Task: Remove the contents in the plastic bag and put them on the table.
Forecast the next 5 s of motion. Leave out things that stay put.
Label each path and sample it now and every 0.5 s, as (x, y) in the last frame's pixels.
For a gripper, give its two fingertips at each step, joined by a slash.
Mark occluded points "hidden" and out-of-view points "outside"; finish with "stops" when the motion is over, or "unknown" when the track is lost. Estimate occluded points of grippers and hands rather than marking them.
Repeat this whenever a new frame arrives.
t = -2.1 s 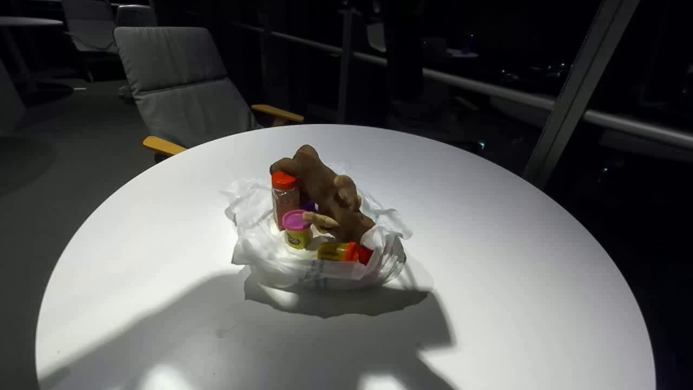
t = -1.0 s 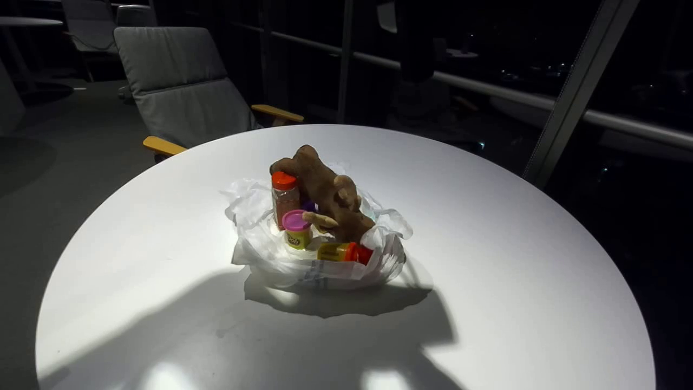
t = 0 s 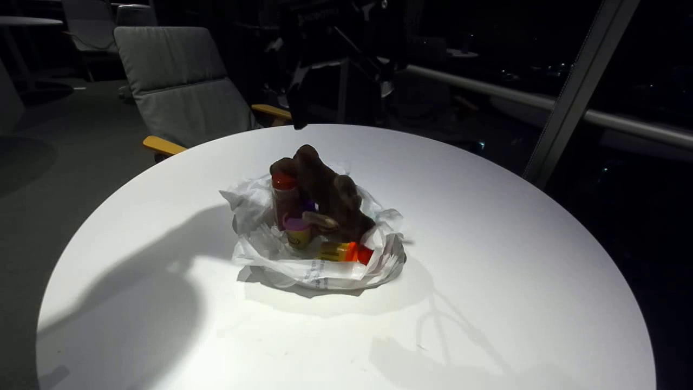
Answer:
brown plush moose: (325, 196) (325, 196) (325, 196) (325, 196) (325, 196) (324, 197) (324, 197) (324, 196) (325, 188) (329, 178) (432, 229)
gripper: (382, 119)/(307, 127) (395, 147)/(333, 145) (377, 154)/(319, 152) (368, 162)/(312, 161) (369, 163)/(314, 161) (336, 161)/(284, 163) (320, 175)/(281, 180) (319, 164)/(307, 167) (313, 151)/(304, 152) (313, 126)/(302, 126) (442, 173)/(429, 172)

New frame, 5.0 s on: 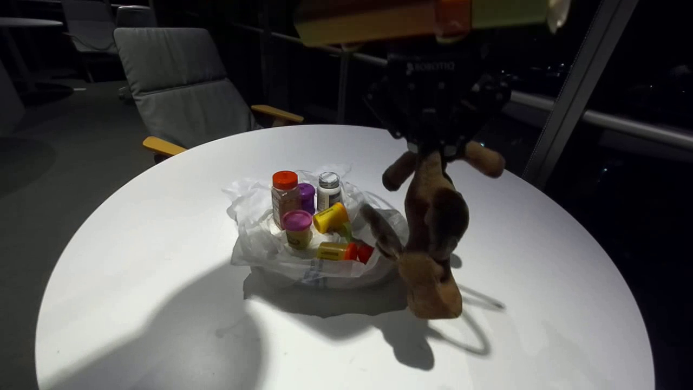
brown plush moose: (432, 229) (385, 285) (395, 285) (395, 285) (395, 285) (397, 283) (418, 260) (432, 263) (434, 289) (437, 307) (439, 307)
gripper: (442, 173)/(429, 172) (397, 245)/(382, 242) (441, 199)/(392, 198) (429, 216)/(370, 212) (445, 248)/(387, 235) (425, 253)/(399, 246) (431, 232)/(425, 230) (466, 201)/(459, 200) (453, 256)/(442, 252) (490, 232)/(440, 219) (362, 126)/(312, 125)

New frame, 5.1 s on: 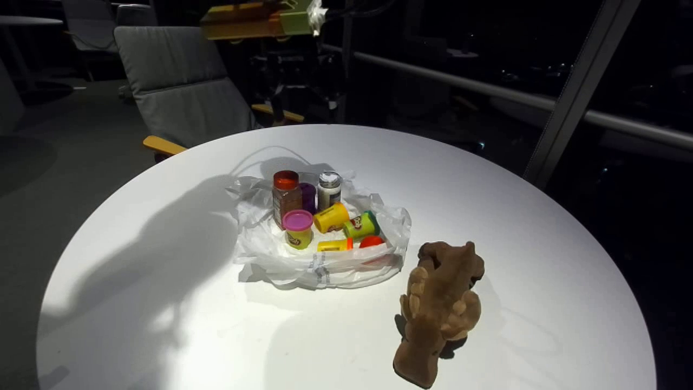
white pill bottle: (329, 193) (329, 193) (329, 193) (329, 193) (332, 189) (334, 185) (330, 186) (327, 186) (332, 187) (333, 172) (316, 157)
gripper: (332, 122)/(285, 122) (330, 157)/(288, 155) (342, 157)/(300, 155) (345, 182)/(304, 177) (334, 190)/(311, 186) (331, 178)/(330, 178) (340, 178)/(323, 176) (352, 179)/(314, 175) (351, 176)/(327, 174) (349, 169)/(331, 167) (341, 131)/(323, 131)

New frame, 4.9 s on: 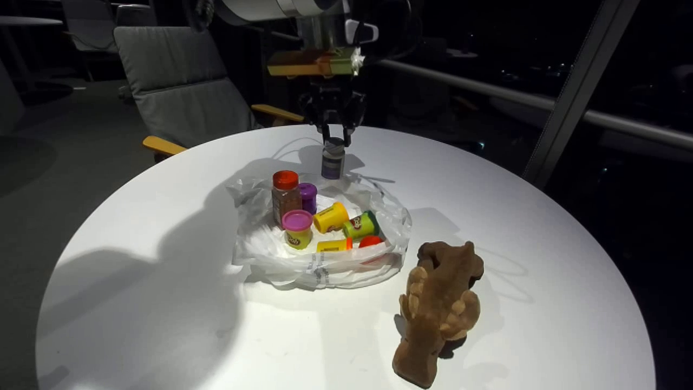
white pill bottle: (334, 159) (266, 149) (229, 176) (226, 189) stops
spice jar with red lid: (287, 200) (287, 200) (287, 200) (287, 200) (287, 200) (287, 200) (287, 200) (287, 200) (288, 199) (272, 178) (235, 141)
gripper: (348, 146)/(330, 146) (284, 113)/(265, 115) (241, 168)/(220, 171) (237, 168)/(217, 172) (250, 159)/(214, 165) (295, 122)/(246, 126) (315, 149)/(262, 150) (310, 179)/(261, 180) (302, 185)/(268, 186) (302, 165)/(277, 167) (242, 119)/(213, 124)

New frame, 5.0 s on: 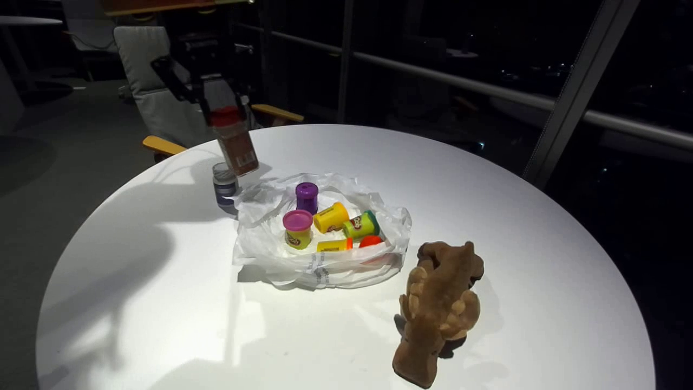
spice jar with red lid: (235, 141) (178, 185) (188, 208) stops
purple plastic container: (306, 199) (306, 199) (306, 199) (306, 199) (306, 199) (306, 199) (307, 199) (309, 199) (288, 182) (266, 164) (210, 190)
gripper: (242, 119)/(213, 124) (186, 161)/(153, 169) (193, 186)/(165, 196) (210, 163)/(165, 175) (274, 111)/(221, 120) (316, 170)/(270, 175) (325, 188)/(282, 191) (326, 196)/(297, 196) (323, 181)/(299, 180) (290, 151)/(261, 153) (251, 180)/(217, 183)

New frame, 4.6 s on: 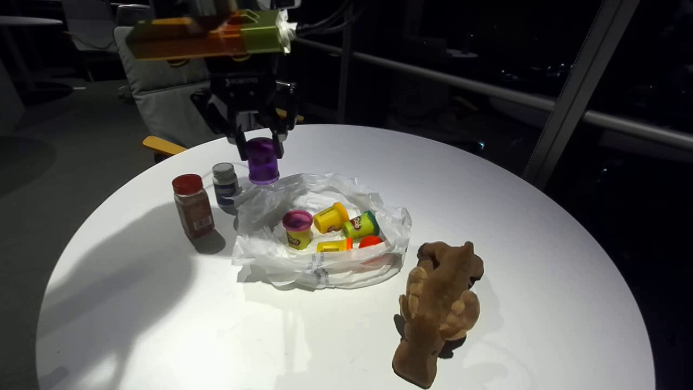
purple plastic container: (262, 160) (198, 198) (133, 236) (118, 251) (137, 258) (153, 262) stops
gripper: (281, 155)/(250, 157) (247, 187)/(214, 191) (155, 230)/(116, 234) (135, 246)/(94, 254) (152, 245)/(114, 258) (187, 196)/(124, 215) (257, 134)/(201, 138) (272, 197)/(223, 191) (344, 207)/(300, 194) (372, 191)/(330, 177) (349, 189)/(308, 176)

